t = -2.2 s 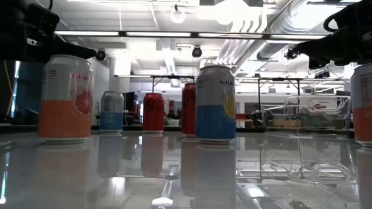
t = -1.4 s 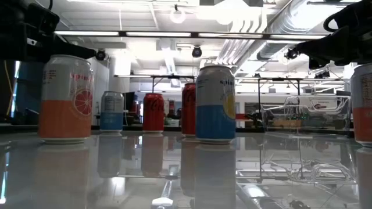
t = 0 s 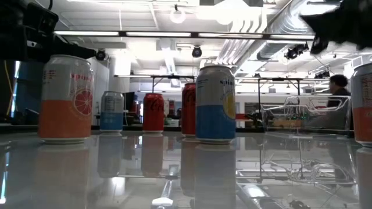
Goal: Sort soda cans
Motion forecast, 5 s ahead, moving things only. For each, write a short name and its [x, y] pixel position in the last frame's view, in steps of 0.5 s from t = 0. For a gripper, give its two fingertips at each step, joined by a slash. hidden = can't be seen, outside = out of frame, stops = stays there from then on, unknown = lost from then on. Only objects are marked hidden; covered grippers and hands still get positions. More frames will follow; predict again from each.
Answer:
orange and white grapefruit soda can: [371, 105] [371, 105] [371, 105] [371, 105] [371, 105] [371, 105] [371, 105] [370, 104] [350, 86] [278, 2] hidden
robot's right gripper: [299, 9]/[299, 9] outside outside outside [319, 17]/[320, 20] [348, 25]/[362, 36] outside outside [334, 81]/[350, 83] outside outside

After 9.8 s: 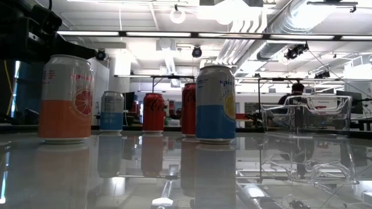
robot's right gripper: outside outside outside outside outside outside outside [220, 31]/[221, 33] [154, 18]/[159, 35] [79, 28]/[92, 43] [42, 46]/[60, 59]

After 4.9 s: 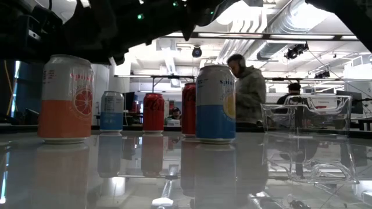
orange and white grapefruit soda can: [66, 99] [66, 99] [63, 99] [62, 99] [61, 99] [105, 10] hidden hidden hidden hidden hidden
robot's left gripper: [95, 53]/[95, 53] [95, 53]/[95, 53] [95, 53]/[95, 53] [95, 53]/[95, 53] [95, 53]/[95, 53] [95, 53]/[95, 53] [96, 48]/[96, 48] [96, 45]/[96, 45] [97, 46]/[97, 46] [97, 47]/[97, 47] [99, 49]/[98, 49]
robot's right gripper: [43, 45]/[61, 58] [45, 51]/[63, 63] [48, 57]/[70, 65] [46, 70]/[66, 81] [46, 69]/[63, 78] outside outside outside outside outside outside

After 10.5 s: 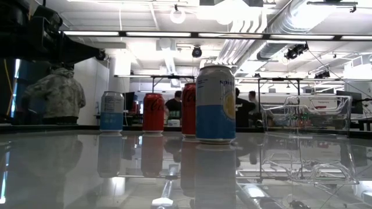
orange and white grapefruit soda can: hidden hidden [239, 43] [256, 63] [273, 83] [250, 94] [233, 94] [237, 94] stops
robot's right gripper: outside outside outside/[212, 33] [255, 57]/[238, 84] [260, 46]/[241, 84] [219, 35]/[211, 56] [216, 63]/[209, 80] [215, 60]/[208, 77] [218, 31]/[209, 49] [232, 20]/[214, 49] [237, 51]/[221, 66]

